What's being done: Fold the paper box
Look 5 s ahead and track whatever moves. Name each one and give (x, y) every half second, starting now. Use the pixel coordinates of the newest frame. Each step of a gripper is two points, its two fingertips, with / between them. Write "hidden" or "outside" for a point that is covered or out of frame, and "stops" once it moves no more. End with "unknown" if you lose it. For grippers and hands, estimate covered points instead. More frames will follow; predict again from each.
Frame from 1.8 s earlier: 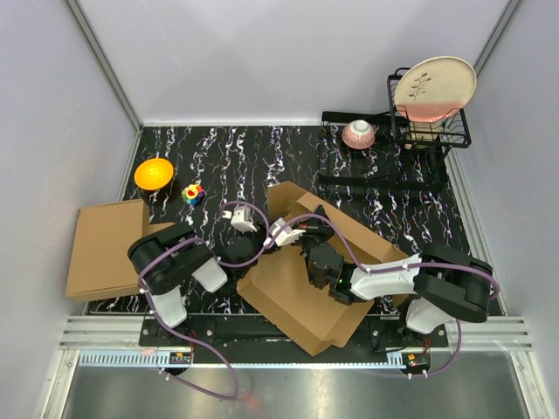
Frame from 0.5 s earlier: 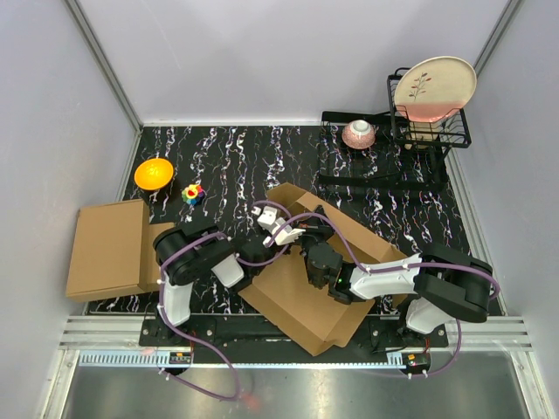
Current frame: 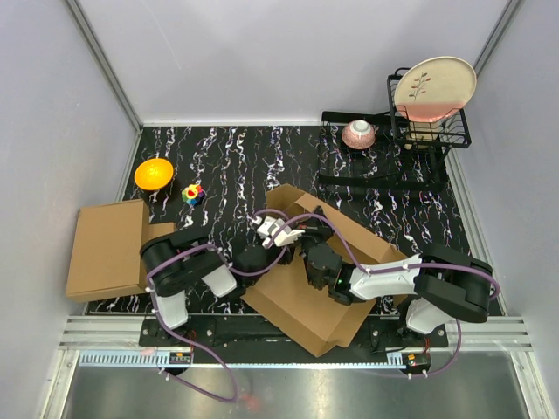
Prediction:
brown cardboard box blank: (320, 268) (317, 269) (316, 270) (316, 269) (316, 269) (316, 269) (313, 278) (311, 282) (310, 285) stops
robot's left gripper: (284, 234)/(298, 240) (255, 222)/(271, 227) (231, 203)/(248, 201) (237, 194)/(253, 191) (248, 198)/(263, 196) (260, 199)/(261, 199) (265, 212)/(265, 212) (269, 221)/(269, 221) (273, 230)/(273, 230) (274, 235)/(274, 235) (262, 228)/(268, 230)
robot's right gripper: (318, 206)/(318, 206) (309, 207)/(309, 207) (311, 206)/(311, 206) (311, 206)/(311, 206) (311, 206)/(311, 206) (311, 206)/(311, 206) (312, 208)/(312, 208) (312, 211)/(312, 211) (308, 217)/(311, 215) (310, 219)/(311, 218) (313, 219)/(313, 219)

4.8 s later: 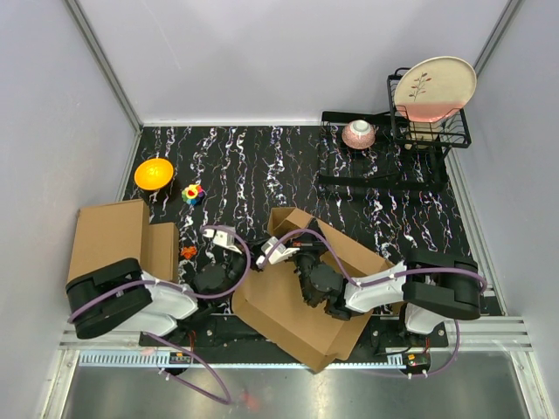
brown cardboard box blank: (310, 286) (311, 287) (311, 287) (311, 287) (321, 278) (326, 274) (325, 275) (324, 275) (321, 275) (315, 276) (315, 276)
robot's left gripper: (270, 237)/(272, 238) (246, 223)/(256, 223) (258, 225)/(272, 226) (264, 238)/(278, 242) (261, 238)/(276, 242) (261, 239)/(275, 242) (267, 231)/(280, 236) (291, 268)/(302, 273) (285, 273)/(295, 278) (274, 279)/(284, 280) (274, 279)/(285, 281)
robot's right gripper: (313, 219)/(313, 219) (313, 220)/(313, 220) (312, 220)/(313, 220) (312, 221)/(312, 221) (308, 224)/(314, 218) (306, 222)/(316, 214) (340, 181)/(359, 175) (341, 198)/(361, 194) (340, 199)/(360, 195) (333, 196)/(355, 189) (325, 200)/(341, 190)

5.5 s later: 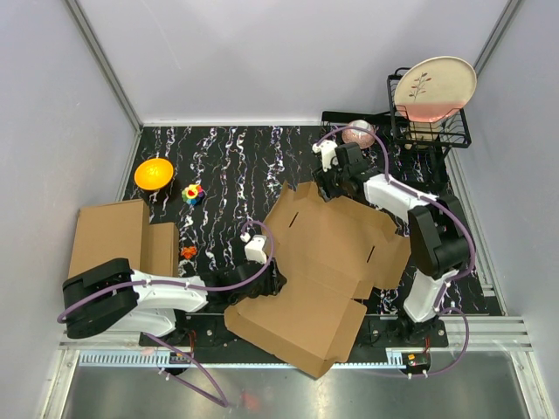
brown cardboard box blank: (315, 276) (313, 272) (310, 269) (319, 255) (325, 253) (324, 255) (324, 255) (326, 265) stops
robot's left gripper: (274, 279)/(285, 280) (274, 279)/(285, 281) (275, 279)/(287, 283) (262, 257)/(275, 262) (241, 234)/(258, 236) (232, 217)/(248, 216) (234, 214)/(249, 211) (243, 202)/(259, 199) (255, 209)/(273, 210) (262, 207)/(279, 209) (275, 210)/(292, 217)
robot's right gripper: (320, 194)/(333, 185) (321, 198)/(329, 193) (326, 196)/(326, 196) (337, 181)/(337, 181) (331, 188)/(331, 188) (328, 197)/(328, 197) (325, 194)/(325, 194) (326, 207)/(326, 207) (327, 209)/(327, 209) stops

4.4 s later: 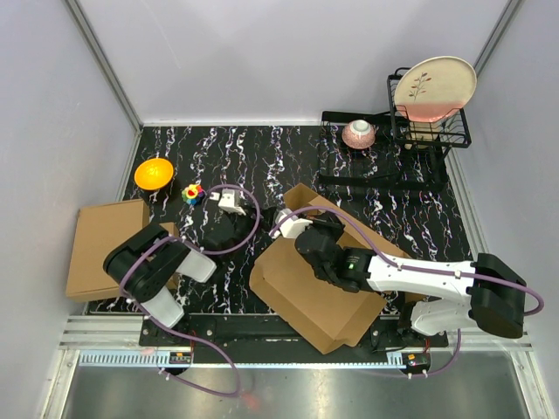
brown cardboard box blank: (328, 268) (328, 268) (328, 268) (324, 270) (322, 274) (325, 278) (327, 279) (328, 279) stops
robot's left gripper: (256, 205)/(274, 206) (272, 212)/(290, 218) (288, 206)/(292, 208) (284, 212)/(284, 212) (288, 215)/(288, 215) (288, 230)/(288, 230) (292, 234)/(292, 234) (299, 238)/(299, 238) (309, 242)/(311, 243) (303, 250)/(310, 253) (285, 241)/(299, 248)

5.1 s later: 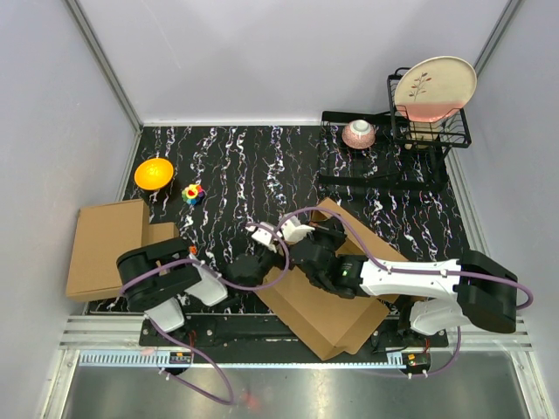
robot's left gripper: (286, 235)/(302, 243) (289, 222)/(309, 230) (297, 220)/(319, 230) (302, 221)/(323, 234) (314, 216)/(332, 228) (322, 217)/(330, 223) (316, 212)/(335, 227) (326, 206)/(341, 226) (323, 212)/(337, 231) (315, 217)/(329, 232) (326, 219)/(328, 222)
robot's right gripper: (337, 216)/(337, 216) (338, 216)/(338, 216) (342, 216)/(342, 216) (342, 217)/(342, 217) (351, 216)/(351, 216) (353, 215)/(353, 215) (353, 216)/(353, 216) (341, 220)/(341, 220) stops

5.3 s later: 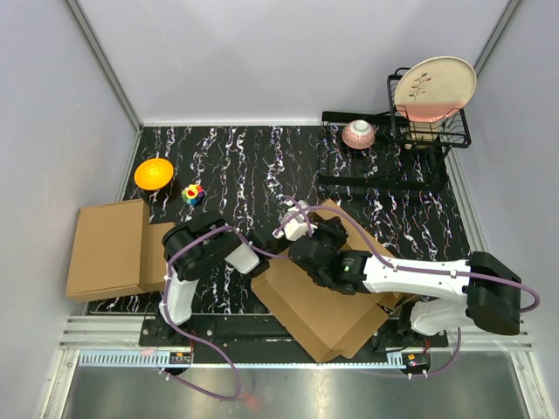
brown cardboard box blank: (328, 281) (327, 285) (326, 283) (324, 276) (320, 280) (320, 275) (318, 273) (314, 275) (313, 274) (310, 269) (307, 258)
robot's left gripper: (325, 219)/(326, 219) (324, 222)/(325, 222) (325, 218)/(325, 218) (313, 209)/(313, 209) (299, 218)/(299, 218) (293, 213)/(293, 213) (290, 213)/(290, 213) (287, 217)/(287, 217) (282, 218)/(283, 218) (272, 216)/(272, 216) (259, 211)/(259, 211)
robot's right gripper: (334, 221)/(337, 218) (322, 232)/(335, 217) (323, 236)/(341, 215) (319, 242)/(340, 216) (326, 232)/(348, 211) (335, 215)/(362, 197) (323, 216)/(355, 197) (314, 208)/(322, 203) (314, 214)/(314, 214) (318, 210)/(323, 209) (353, 205)/(370, 203)

